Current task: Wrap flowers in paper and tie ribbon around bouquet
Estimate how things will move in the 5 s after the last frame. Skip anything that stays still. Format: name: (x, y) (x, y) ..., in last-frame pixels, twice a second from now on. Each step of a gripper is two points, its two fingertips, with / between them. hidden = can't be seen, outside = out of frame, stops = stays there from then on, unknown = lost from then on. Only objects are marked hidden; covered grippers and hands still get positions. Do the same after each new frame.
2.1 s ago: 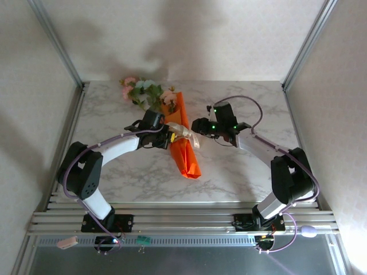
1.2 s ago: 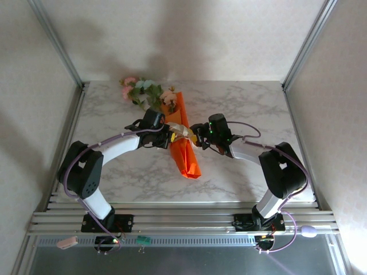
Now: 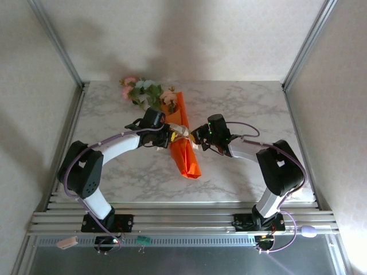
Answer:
robot's left gripper: (173, 136)/(173, 136) (167, 139)/(167, 139) (157, 144)/(157, 144) (149, 149)/(149, 149) (146, 150)/(146, 150) (142, 152)/(142, 152) (139, 154)/(139, 154) (139, 152)/(139, 152) (139, 151)/(142, 142) (169, 134)/(173, 124) (168, 136)/(171, 129)
robot's right gripper: (191, 136)/(191, 136) (194, 137)/(195, 137) (196, 138)/(196, 138) (200, 141)/(200, 141) (205, 143)/(205, 143) (210, 144)/(210, 144) (214, 144)/(215, 145) (212, 141)/(213, 141) (209, 142)/(210, 143) stops

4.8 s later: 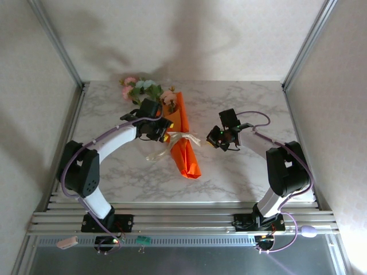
robot's left gripper: (167, 136)/(171, 128) (169, 136)/(170, 133) (167, 133)/(167, 133) (164, 133)/(164, 133) (159, 132)/(159, 132) (153, 135)/(153, 135) (146, 140)/(146, 140) (143, 139)/(147, 133) (179, 135)/(183, 128) (178, 133)/(183, 127) (179, 135)/(182, 132)
robot's right gripper: (208, 142)/(208, 142) (208, 143)/(208, 143) (208, 142)/(208, 142) (204, 139)/(208, 143) (204, 139)/(208, 143) (203, 136)/(206, 140) (199, 133)/(202, 136) (198, 128)/(202, 131) (196, 129)/(200, 133) (194, 127)/(197, 131) (193, 127)/(195, 131)

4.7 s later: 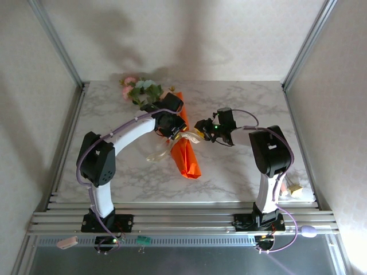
robot's left gripper: (179, 135)/(183, 130) (179, 136)/(182, 133) (179, 137)/(180, 136) (178, 137)/(179, 137) (178, 137)/(179, 136) (178, 137)/(179, 136) (178, 137)/(179, 136) (177, 135)/(180, 132) (163, 138)/(169, 129) (159, 161)/(159, 149) (167, 156)/(166, 146)
robot's right gripper: (194, 128)/(197, 132) (193, 128)/(195, 132) (193, 129)/(195, 132) (196, 130)/(196, 130) (202, 127)/(202, 127) (214, 123)/(215, 123) (224, 118)/(224, 118) (225, 116)/(227, 120) (209, 124)/(213, 131) (204, 133)/(206, 144) (200, 132)/(201, 143)

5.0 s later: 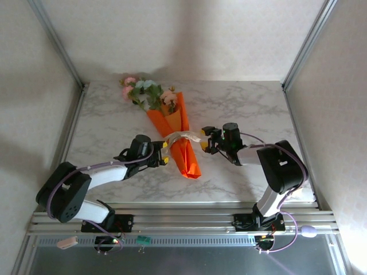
robot's left gripper: (167, 156)/(166, 146) (168, 154)/(168, 147) (167, 153)/(166, 146) (168, 150)/(167, 141) (168, 149)/(168, 143) (165, 146)/(165, 146) (153, 146)/(153, 146) (147, 149)/(147, 149) (141, 151)/(141, 151) (139, 152)/(139, 152) (138, 153)/(138, 153)
robot's right gripper: (200, 132)/(200, 142) (197, 129)/(197, 138) (196, 131)/(196, 136) (197, 131)/(197, 136) (197, 131)/(197, 136) (198, 130)/(198, 131) (201, 137)/(202, 137) (206, 138)/(206, 138) (209, 136)/(209, 137) stops

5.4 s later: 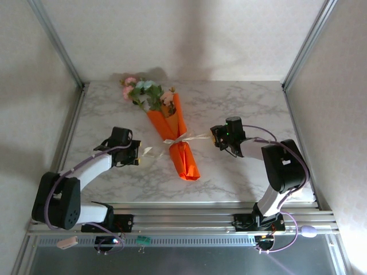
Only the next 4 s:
robot's left gripper: (138, 158)/(139, 147) (136, 123)/(139, 110) (113, 123)/(127, 106) (84, 160)/(102, 146) (85, 148)/(104, 137) (90, 140)/(108, 131) (90, 137)/(109, 129) stops
robot's right gripper: (211, 131)/(213, 138) (223, 117)/(228, 125) (238, 119)/(259, 127) (239, 158)/(260, 157) (237, 138)/(256, 137) (240, 131)/(259, 133) stops

